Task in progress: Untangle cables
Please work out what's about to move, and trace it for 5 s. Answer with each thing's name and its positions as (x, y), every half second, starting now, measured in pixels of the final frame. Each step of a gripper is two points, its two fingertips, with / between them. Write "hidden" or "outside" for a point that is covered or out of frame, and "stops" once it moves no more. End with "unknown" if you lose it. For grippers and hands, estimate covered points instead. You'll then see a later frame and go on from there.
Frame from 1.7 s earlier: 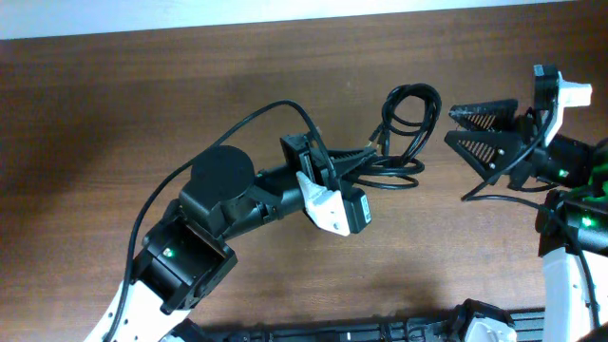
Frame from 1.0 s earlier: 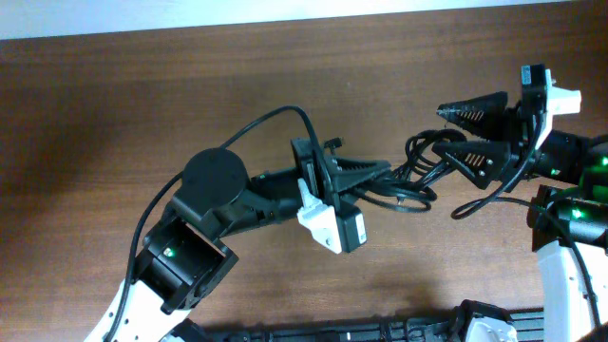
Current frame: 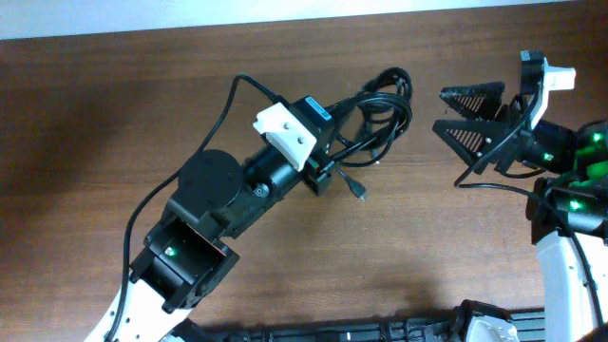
tangled black cables: (373, 122) (373, 121) (371, 122) (368, 129) (386, 138) (387, 147) (375, 143) (363, 151) (346, 162) (332, 187) (349, 182)
robot's left gripper: (351, 104)/(351, 104) (350, 103)/(350, 103) (352, 105)/(352, 105) (346, 108)/(346, 108) (381, 116)/(381, 116) (356, 89)/(384, 116) (327, 91)/(361, 134) (361, 114)/(383, 169) (325, 89)/(365, 140) (284, 97)/(319, 134) (299, 134)/(321, 178)
robot's right gripper: (435, 125)/(441, 94) (438, 117)/(441, 93) (436, 108)/(439, 88) (429, 143)/(436, 83) (409, 147)/(409, 126) (408, 140)/(408, 140) (402, 122)/(402, 122) (371, 137)/(371, 137) (345, 127)/(345, 127) (333, 180)/(333, 180) (361, 162)/(361, 162)

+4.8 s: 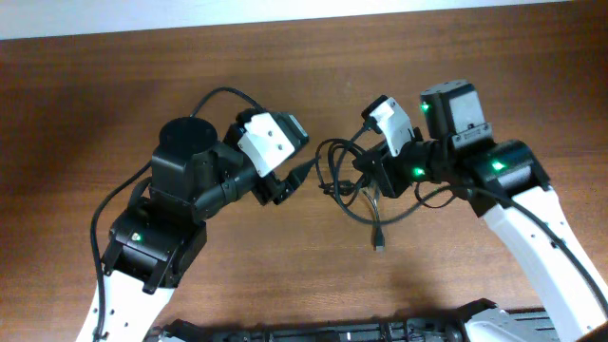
tangled black cables: (350, 179) (348, 187) (346, 196) (343, 197) (342, 194) (340, 191) (341, 170) (343, 144) (346, 130) (348, 131) (349, 148)
robot's left gripper: (289, 117)/(318, 157) (321, 156)/(331, 206) (344, 181)/(346, 220) (344, 149)/(351, 192) (345, 183)/(345, 183) (342, 180)/(342, 180) (325, 123)/(325, 123) (327, 106)/(327, 106) (336, 107)/(336, 107) (343, 110)/(343, 110) (289, 69)/(340, 115)
robot's right gripper: (356, 163)/(356, 163) (361, 170)/(361, 169) (350, 182)/(350, 182) (348, 184)/(348, 184) (346, 181)/(346, 181) (346, 196)/(348, 158) (349, 198)/(367, 138) (366, 148)/(401, 113) (366, 149)/(373, 139) (369, 144)/(370, 144) (370, 147)/(370, 147)

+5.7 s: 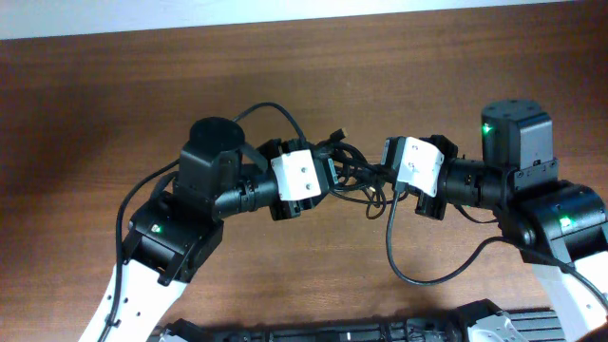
tangled black cables: (352, 172) (353, 174) (354, 174) (354, 174) (358, 153) (358, 139) (354, 139) (365, 152) (364, 160) (357, 163) (351, 167)
robot's left gripper: (332, 153)/(340, 182) (321, 150)/(331, 179) (317, 140)/(333, 187) (326, 164)/(326, 164) (344, 123)/(344, 123) (301, 98)/(301, 98) (236, 145)/(277, 141) (283, 139)/(313, 191) (293, 139)/(313, 197) (297, 146)/(311, 196) (309, 158)/(309, 158)
robot's right gripper: (373, 170)/(373, 170) (374, 170)/(374, 169) (375, 171)/(375, 170) (375, 173)/(375, 172) (383, 178)/(383, 178) (396, 156)/(396, 156) (402, 133)/(402, 133) (391, 141)/(391, 141) (378, 160)/(378, 159) (371, 175)/(371, 175) (375, 178)/(375, 177)

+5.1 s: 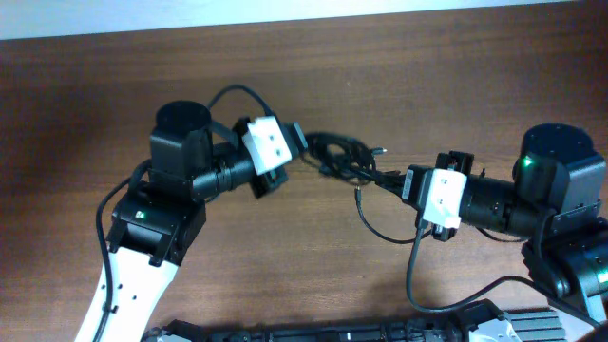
tangled black cables: (350, 167) (344, 151) (344, 137) (372, 149) (356, 193) (350, 213) (349, 197) (345, 197) (334, 179) (350, 184) (364, 186)
robot's left gripper: (311, 139)/(311, 139) (277, 108)/(277, 108) (268, 155)/(278, 154) (257, 139)/(291, 181) (273, 115)/(293, 173) (286, 131)/(301, 191) (294, 148)/(309, 206) (310, 175)/(311, 183) (299, 131)/(300, 133) (345, 145)/(346, 147) (365, 134)/(371, 173)
robot's right gripper: (379, 178)/(379, 178) (397, 151)/(397, 151) (404, 108)/(404, 108) (387, 128)/(387, 128) (367, 178)/(368, 177) (365, 190)/(365, 189) (372, 141)/(372, 140) (364, 158)/(364, 157) (365, 190)/(386, 133) (362, 176)/(387, 118) (370, 147)/(371, 144)

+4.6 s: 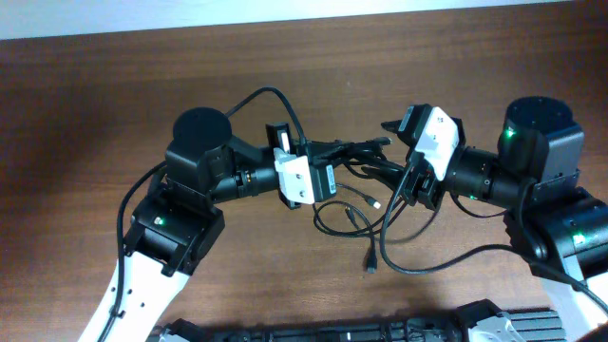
tangled black cables: (354, 187) (367, 185) (360, 157) (352, 143) (348, 145) (332, 147) (336, 155) (347, 160) (354, 158) stops
robot's left gripper: (353, 149)/(353, 151) (348, 98)/(372, 163) (297, 85)/(344, 92) (333, 95)/(348, 101) (342, 93)/(343, 93) (320, 85)/(320, 85) (293, 92)/(294, 92) (346, 89)/(346, 89) (359, 99)/(360, 99) (323, 85)/(373, 101) (351, 87)/(352, 88)
robot's right gripper: (365, 167)/(382, 126) (371, 136)/(372, 133) (382, 79)/(384, 77) (371, 83)/(373, 79) (363, 101)/(364, 98) (348, 137)/(379, 82) (374, 141)/(412, 78) (377, 148)/(404, 94) (392, 117)/(392, 116) (391, 105)/(391, 104) (370, 141)/(392, 98)

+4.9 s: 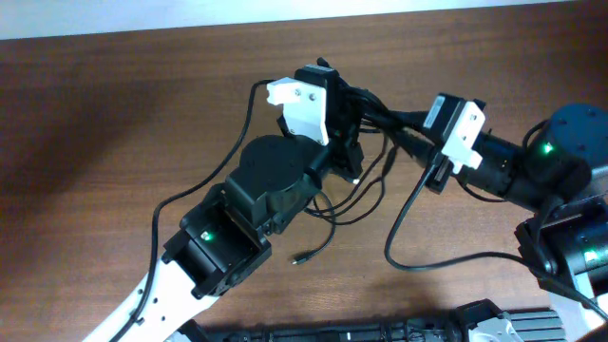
tangled black cables: (350, 155) (357, 155) (350, 153) (345, 151) (331, 146) (340, 147) (348, 153) (346, 158) (349, 157) (345, 155) (321, 162)
robot's left gripper: (361, 92)/(362, 92) (366, 98)/(367, 98) (335, 89)/(336, 89) (342, 92)/(343, 92) (299, 83)/(300, 83) (309, 86)/(311, 86) (340, 95)/(341, 95) (323, 89)/(324, 89) (312, 88)/(313, 88) (311, 85)/(312, 85) (268, 78)/(269, 78)
robot's right gripper: (377, 121)/(379, 116) (379, 130)/(387, 113) (375, 137)/(401, 89) (383, 116)/(383, 115) (418, 92)/(418, 92) (372, 149)/(395, 102) (380, 128)/(381, 127) (411, 119)/(411, 119) (376, 157)/(417, 86) (402, 123)/(405, 120) (413, 142)/(467, 94)

